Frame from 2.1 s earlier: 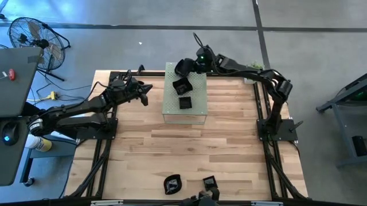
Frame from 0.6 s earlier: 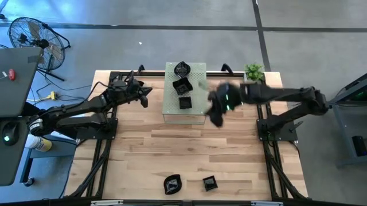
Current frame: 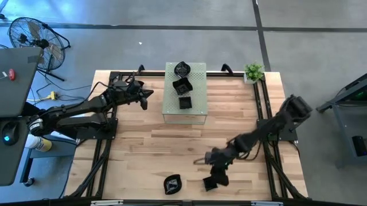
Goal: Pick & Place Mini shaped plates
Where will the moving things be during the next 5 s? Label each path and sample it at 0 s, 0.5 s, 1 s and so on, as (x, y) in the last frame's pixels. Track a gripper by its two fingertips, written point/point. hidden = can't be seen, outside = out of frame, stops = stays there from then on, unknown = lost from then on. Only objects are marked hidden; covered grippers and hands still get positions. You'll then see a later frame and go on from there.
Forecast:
small black square plate: (210, 183) (210, 183) (210, 183) (204, 182) (195, 181) (195, 181) (195, 181) (194, 181) (193, 182) (190, 182) (189, 144)
robot's right gripper: (210, 177)/(210, 174) (209, 178)/(209, 174) (211, 180)/(211, 177) (207, 179)/(207, 178) (202, 166)/(202, 166) (196, 173)/(197, 169) (195, 179)/(195, 176) (196, 178)/(196, 175) (195, 179)/(195, 178) (191, 178)/(191, 178) (192, 141)/(192, 141)

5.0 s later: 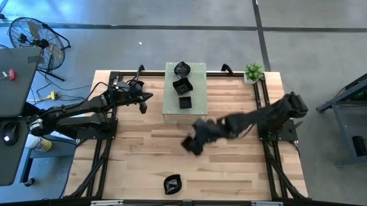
small black square plate: (189, 144) (186, 98) (185, 100) stops
robot's left gripper: (153, 94)/(153, 94) (153, 93)/(153, 93) (153, 92)/(153, 92) (153, 91)/(153, 91) (153, 91)/(153, 91) (144, 79)/(144, 79) (138, 79)/(141, 79) (130, 78)/(135, 78) (131, 83)/(135, 83) (133, 81)/(134, 81) (129, 79)/(133, 79)
robot's right gripper: (192, 141)/(192, 141) (190, 99)/(191, 99) (191, 101)/(191, 101) (189, 101)/(190, 101) (190, 99)/(192, 98) (192, 93)/(192, 93) (193, 94)/(193, 94) (197, 92)/(197, 91) stops

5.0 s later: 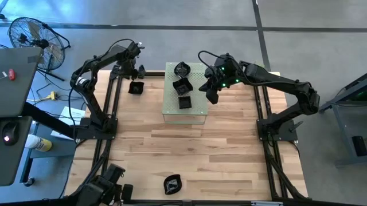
black flared square plate: (136, 88) (136, 88) (138, 88) (140, 88) (143, 79) (155, 66) (172, 80) (180, 84) stops
robot's left gripper: (129, 79)/(133, 79) (128, 82)/(132, 83) (132, 85)/(135, 86) (135, 88)/(135, 88) (136, 76)/(136, 76) (151, 59)/(151, 59) (168, 75)/(168, 75) (177, 77)/(177, 77) stops
robot's right gripper: (199, 90)/(199, 90) (199, 90)/(199, 90) (199, 90)/(199, 90) (199, 90)/(199, 90) (200, 91)/(200, 91) (206, 88)/(206, 88) stops

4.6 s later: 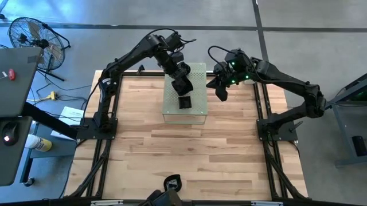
robot's left gripper: (178, 78)/(179, 79) (179, 79)/(179, 79) (178, 79)/(180, 80) (177, 76)/(179, 78) (186, 66)/(186, 66) (186, 83)/(186, 83) (173, 124)/(173, 124) (163, 153)/(163, 153) (169, 167)/(170, 169) (171, 175)/(172, 178) (172, 180)/(173, 180)
robot's right gripper: (206, 86)/(206, 86) (206, 86)/(206, 86) (206, 86)/(206, 86) (205, 85)/(205, 85) (206, 86)/(206, 86) (211, 85)/(211, 85) (209, 94)/(209, 94) (207, 103)/(207, 103) (207, 109)/(207, 109) (208, 113)/(208, 113) (208, 114)/(208, 114)

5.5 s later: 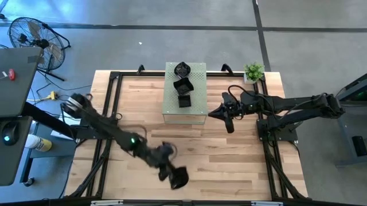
black leaf-shaped plate: (179, 178) (181, 102) (174, 69) (179, 66) (182, 67) stops
robot's left gripper: (176, 171)/(176, 171) (175, 98)/(175, 98) (168, 67)/(168, 67) (173, 63)/(173, 63) (174, 64)/(174, 64) (174, 64)/(175, 64) (174, 63)/(175, 63) (183, 70)/(183, 70) (178, 84)/(178, 84) (176, 91)/(176, 91) (173, 95)/(173, 95)
robot's right gripper: (208, 115)/(208, 115) (209, 118)/(209, 117) (208, 106)/(208, 106) (209, 101)/(209, 101) (209, 102)/(209, 102) (209, 102)/(209, 102) (209, 102)/(209, 102) (211, 102)/(211, 102) (223, 98)/(223, 98) (229, 96)/(229, 96) (229, 101)/(229, 101)

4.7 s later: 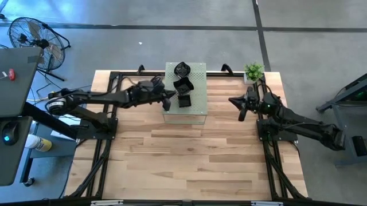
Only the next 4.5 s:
robot's left gripper: (176, 91)/(176, 91) (169, 95)/(169, 95) (156, 98)/(156, 98) (147, 102)/(147, 102) (147, 110)/(147, 110) stops
robot's right gripper: (228, 99)/(228, 98) (232, 101)/(232, 101) (235, 104)/(235, 104) (235, 102)/(235, 102) stops

